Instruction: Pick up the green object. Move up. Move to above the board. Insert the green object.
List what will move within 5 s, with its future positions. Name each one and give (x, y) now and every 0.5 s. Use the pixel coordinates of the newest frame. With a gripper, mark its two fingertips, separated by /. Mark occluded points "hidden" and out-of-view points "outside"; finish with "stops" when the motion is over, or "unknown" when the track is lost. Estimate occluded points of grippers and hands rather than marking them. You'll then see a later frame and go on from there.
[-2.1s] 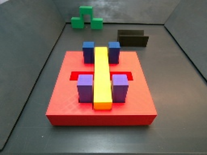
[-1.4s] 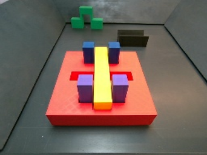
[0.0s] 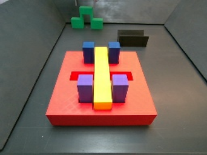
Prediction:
green arch-shaped block: (87, 18) (87, 18) (87, 18) (85, 18) (84, 16) (84, 17) (83, 12) hidden hidden hidden hidden
gripper: (94, 6)/(77, 5) (93, 9)/(77, 7) (93, 13)/(77, 11) (89, 13)/(82, 12) (88, 11)/(81, 10) (88, 13)/(81, 12) (87, 11)/(80, 10) outside outside outside outside

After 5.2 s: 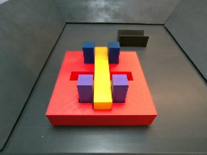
green arch-shaped block: hidden hidden (97, 1) (99, 13) (103, 29) (107, 39) (106, 45) (107, 49) (107, 46) (106, 47) (104, 51)
gripper: outside outside outside outside (113, 24)/(95, 23) (117, 32)/(99, 31) (112, 36)/(94, 36) (115, 43)/(98, 43) (115, 37)/(97, 38) (111, 39)/(94, 40) (109, 43)/(92, 45)

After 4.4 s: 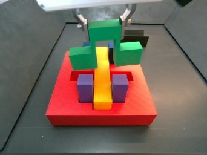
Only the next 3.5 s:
green arch-shaped block: (106, 46) (104, 50) (103, 55) (102, 59) (102, 59) (101, 60) (100, 63) (100, 66)
gripper: (112, 37)/(95, 39) (109, 41)/(92, 43) (109, 50)/(93, 51) (109, 51)/(93, 53) (109, 51)/(93, 52) (108, 53)/(92, 54) (107, 57)/(91, 58) (107, 63)/(92, 64)

